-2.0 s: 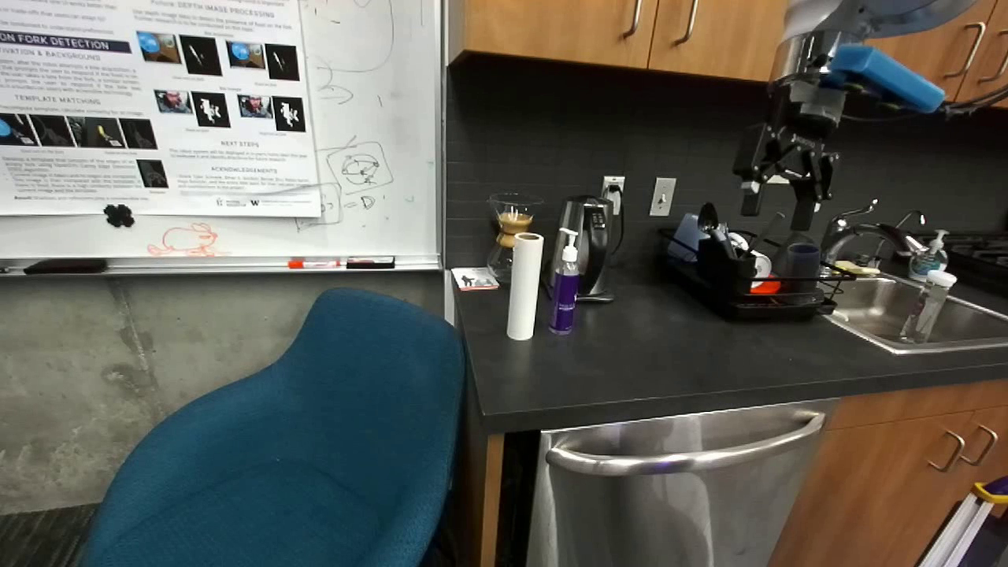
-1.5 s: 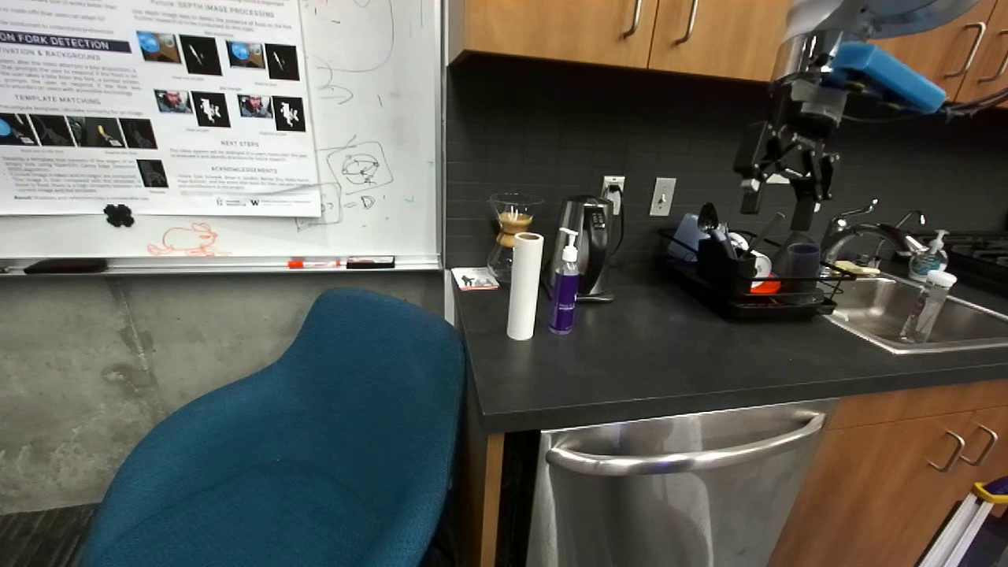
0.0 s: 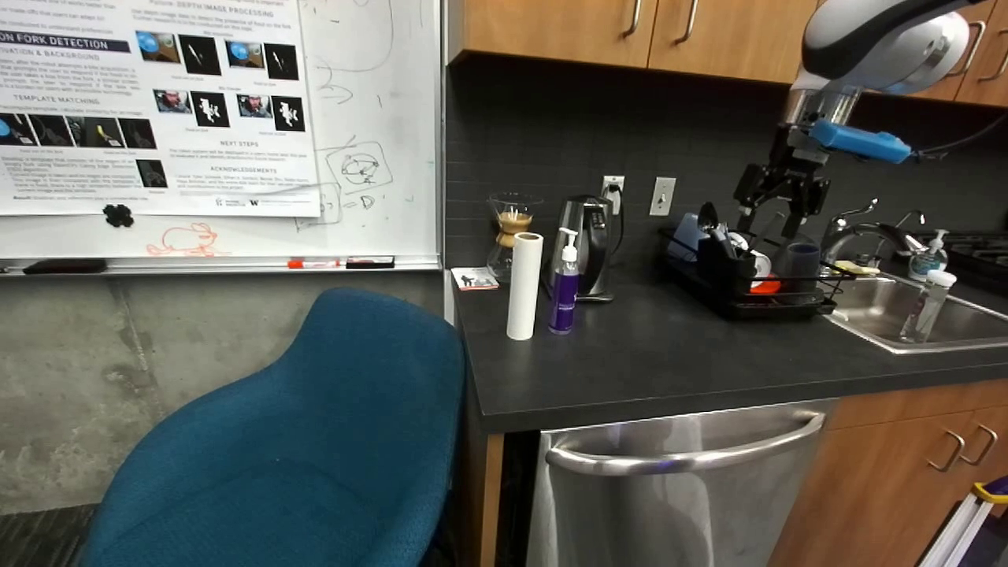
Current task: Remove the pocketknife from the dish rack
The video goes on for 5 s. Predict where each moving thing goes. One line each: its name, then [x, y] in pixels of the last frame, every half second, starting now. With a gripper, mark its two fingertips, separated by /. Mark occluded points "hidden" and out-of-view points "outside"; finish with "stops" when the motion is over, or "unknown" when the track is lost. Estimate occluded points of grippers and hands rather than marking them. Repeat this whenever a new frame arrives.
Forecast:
gripper: [784, 239]/[743, 232] [780, 235]/[740, 233] [777, 231]/[738, 231] [777, 230]/[738, 230] [774, 231]/[734, 231] [756, 240]/[719, 242] [747, 241]/[713, 247] [742, 242]/[709, 250] [738, 244]/[706, 252] [734, 245]/[702, 253] [729, 245]/[698, 253]

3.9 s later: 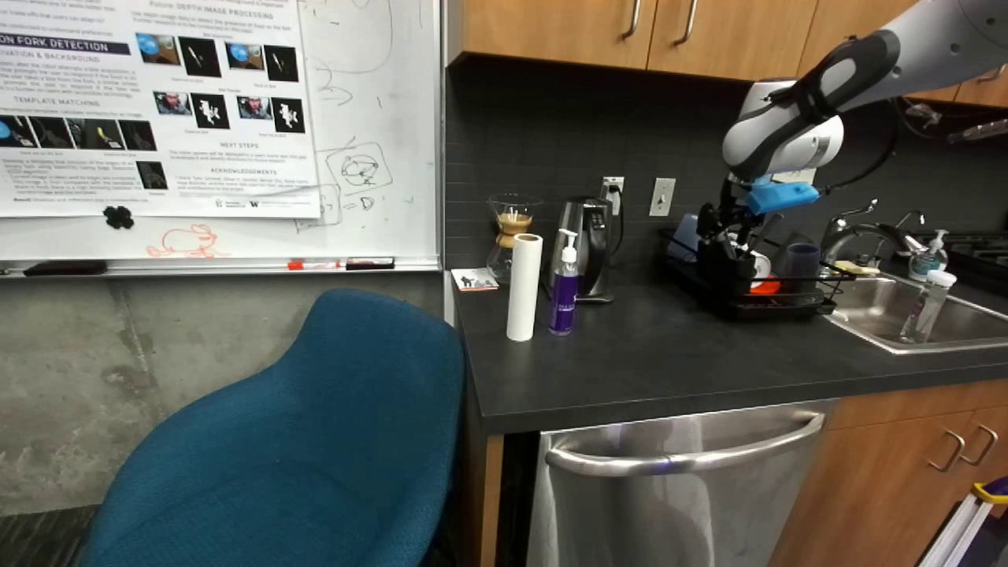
black and silver pocketknife: [729, 257] [729, 257] [729, 257] [729, 257] [733, 255] [735, 247] [735, 232] [739, 215] [747, 194] [732, 217] [718, 241]
gripper: [738, 244]/[706, 252] [734, 245]/[703, 253] [730, 245]/[699, 253] [723, 248]/[705, 253] [728, 245]/[722, 247] [734, 235]/[727, 236] [741, 219]/[734, 219] [743, 201]/[736, 201] [751, 181]/[744, 180] [748, 183]/[741, 183] [720, 224]/[713, 224]

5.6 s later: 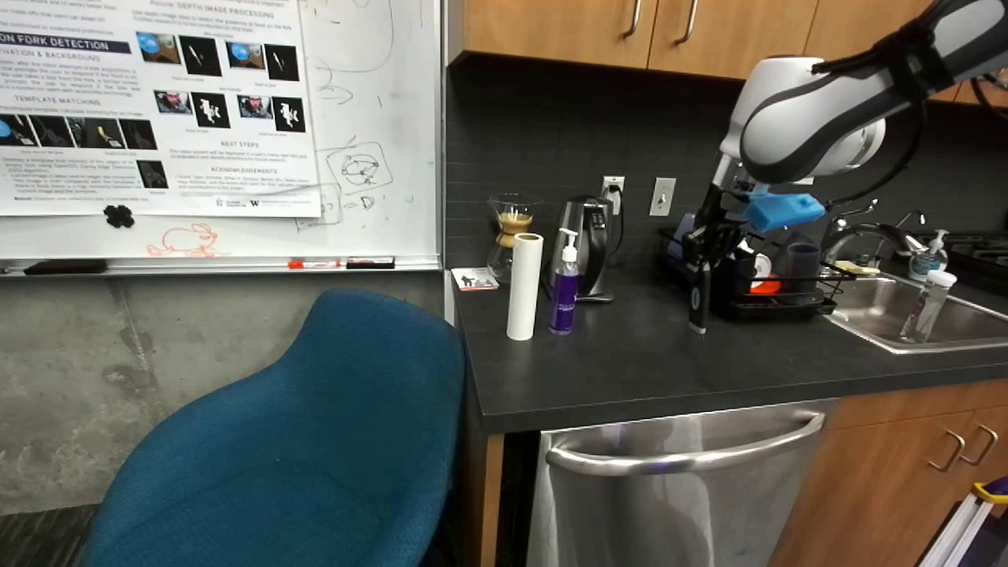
black and silver pocketknife: [699, 293] [682, 314] [666, 324] [654, 331] [643, 331] [629, 343] [619, 353] stops
gripper: [699, 278]/[692, 280] [682, 294]/[675, 297] [666, 299]/[659, 304] [653, 307]/[646, 312] [639, 304]/[630, 310] [643, 302]/[614, 321] [644, 302]/[609, 324] [651, 318]/[616, 336] [681, 314]/[647, 327] [726, 291]/[693, 300] [760, 272]/[725, 277]

